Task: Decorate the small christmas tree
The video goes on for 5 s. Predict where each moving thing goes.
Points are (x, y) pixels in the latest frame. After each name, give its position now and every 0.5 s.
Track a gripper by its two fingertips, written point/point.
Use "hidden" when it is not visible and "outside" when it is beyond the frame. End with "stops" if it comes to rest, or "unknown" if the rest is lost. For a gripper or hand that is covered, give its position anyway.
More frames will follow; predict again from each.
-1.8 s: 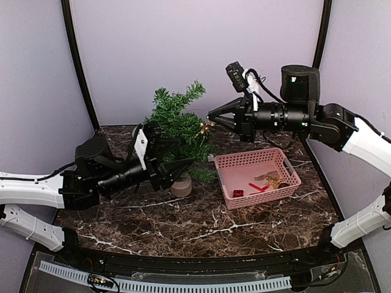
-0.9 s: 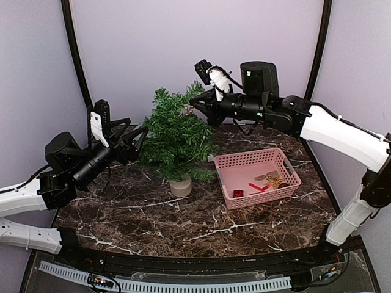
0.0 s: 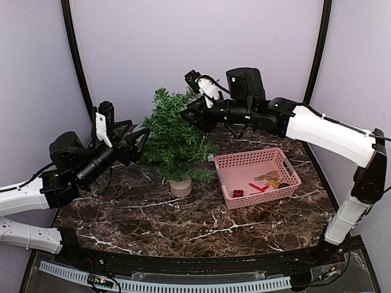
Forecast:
tan burlap bow: (267, 176) (267, 176) (267, 176) (267, 176) (266, 176) (259, 171) (258, 171) (258, 170) (252, 155) (225, 126) (186, 130)
robot's left gripper: (131, 122)/(149, 129) (131, 122)/(149, 129) (130, 122)/(147, 128) (130, 124)/(147, 129) (130, 124)/(147, 129) (129, 123)/(146, 128) (130, 123)/(146, 128) (130, 123)/(146, 128) (127, 124)/(143, 127) (124, 124)/(139, 126) (121, 127)/(135, 127)
robot's right gripper: (182, 114)/(189, 107) (211, 101)/(223, 90) (241, 121)/(252, 116) (255, 169)/(264, 165) (265, 177)/(273, 172) (256, 170)/(265, 164) (256, 167)/(264, 163) (257, 172)/(261, 170) (260, 158)/(260, 157) (232, 124)/(233, 124) (183, 129)/(183, 128)

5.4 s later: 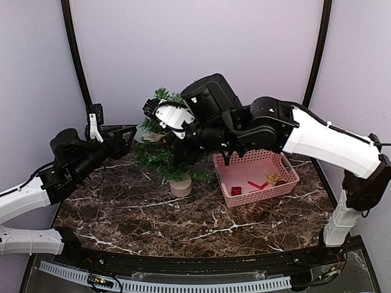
tan burlap bow: (161, 137) hidden hidden hidden (163, 146) (164, 146) (164, 146) (164, 145) stops
robot's left gripper: (122, 128)/(135, 128) (120, 128)/(133, 128) (119, 129)/(132, 129) (120, 130)/(134, 130) (121, 132)/(134, 131) (123, 130)/(130, 133) (139, 148)/(143, 152) (147, 148)/(150, 151) (153, 143)/(154, 144) (151, 141)/(154, 143) (132, 131)/(140, 133)
robot's right gripper: (167, 139)/(168, 138) (165, 150)/(166, 149) (171, 146)/(173, 144) (167, 153)/(176, 144) (173, 154)/(187, 138) (180, 151)/(190, 141) (179, 150)/(189, 141) (181, 153)/(191, 144) (185, 153)/(195, 145) (187, 153)/(196, 145) (198, 153)/(208, 145)

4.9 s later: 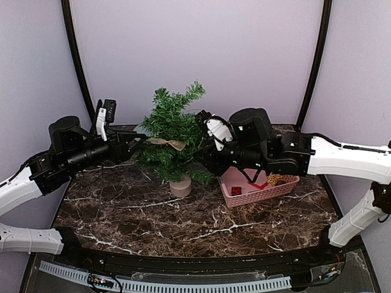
small green christmas tree: (175, 139) (175, 139) (175, 139) (175, 138) (175, 134) (175, 130) stops
tan burlap bow: (166, 143) (166, 143) (166, 143) (170, 142) (176, 138) (180, 134) (182, 130) stops
robot's left gripper: (136, 133)/(144, 136) (119, 134)/(128, 134) (120, 140)/(129, 138) (121, 143)/(130, 141) (122, 145)/(131, 144) (123, 148)/(132, 146) (125, 149)/(133, 147) (130, 146)/(138, 145) stops
robot's right gripper: (194, 154)/(204, 146) (210, 163)/(221, 157) (203, 181)/(212, 177) (209, 174)/(209, 173) (211, 161)/(212, 161) (209, 154)/(210, 154) (210, 147)/(212, 146) (205, 140)/(211, 138) (225, 134)/(236, 132) (241, 168)/(252, 164) (230, 193)/(242, 186)

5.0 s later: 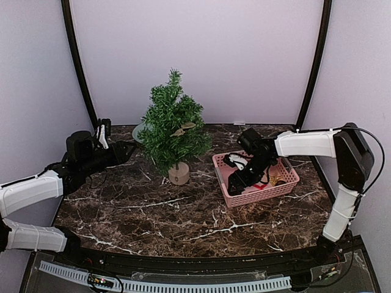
red gift box ornament: (236, 191) (239, 186) (243, 180) (243, 181) (243, 181) (243, 180) (244, 179) (241, 152) (230, 93) (212, 94) (194, 95)
robot's right gripper: (230, 193)/(242, 187) (239, 180)/(245, 178) (237, 172)/(250, 168) (241, 185)/(252, 176) (240, 182)/(249, 174) (240, 180)/(246, 174) (239, 182)/(246, 176) (239, 165)/(245, 160) (226, 90)/(232, 87) (199, 93)/(204, 90) (189, 97)/(194, 94)

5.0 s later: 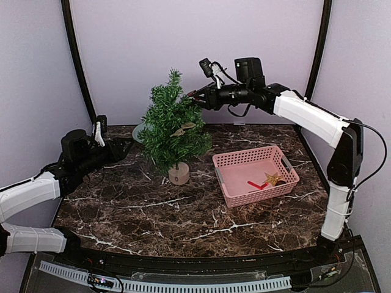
red gift box ornament: (192, 95) hidden (191, 106) stops
brown ball ornament: (280, 184) (280, 184) (280, 184) (280, 184) (280, 184) (280, 184) (280, 184) (284, 187) (287, 191) (287, 195) (285, 198)
pink plastic basket: (255, 175) (255, 175) (255, 175) (255, 175) (255, 175) (255, 175) (255, 175) (258, 177) (261, 180) (263, 182) (264, 184)
gold star ornament: (272, 179) (272, 179) (272, 179) (272, 179) (272, 179) (272, 179) (272, 179) (275, 181) (279, 184) hidden (280, 189)
red ribbon: (258, 186) (258, 186) (258, 186) (258, 186) (258, 186) (258, 186) (258, 186) (259, 188) (261, 190) (262, 193) (263, 195)
robot's right gripper: (189, 100)/(193, 96) (184, 109)/(192, 102) (189, 108)/(197, 100) (192, 99)/(196, 96) (187, 109)/(191, 105) (209, 100)/(218, 93) (245, 166)/(258, 160) (267, 188)/(281, 181) (274, 184)/(289, 176) (278, 193)/(294, 186) (273, 192)/(283, 189)

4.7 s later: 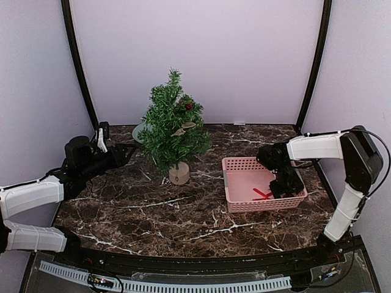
brown ball ornament: (287, 197) (282, 199) (282, 199) (278, 192) (266, 168) (253, 144) (230, 142) (210, 142) (204, 151) (201, 158) (199, 161)
robot's left gripper: (127, 149)/(135, 146) (127, 148)/(135, 146) (126, 147)/(134, 145) (125, 148)/(133, 146) (126, 147)/(133, 145) (132, 141)/(138, 144) (156, 141)/(161, 148) (180, 149)/(182, 157) (186, 157)/(189, 168) (191, 164)/(192, 175) (193, 170)/(193, 173)
robot's right gripper: (281, 199)/(296, 192) (266, 184)/(276, 181) (270, 190)/(288, 187) (272, 200)/(287, 199) (263, 176)/(275, 176) (247, 142)/(258, 143) (229, 125)/(234, 126) (204, 137)/(205, 136) (202, 148)/(197, 145) (198, 156)/(192, 153) (197, 159)/(191, 156)

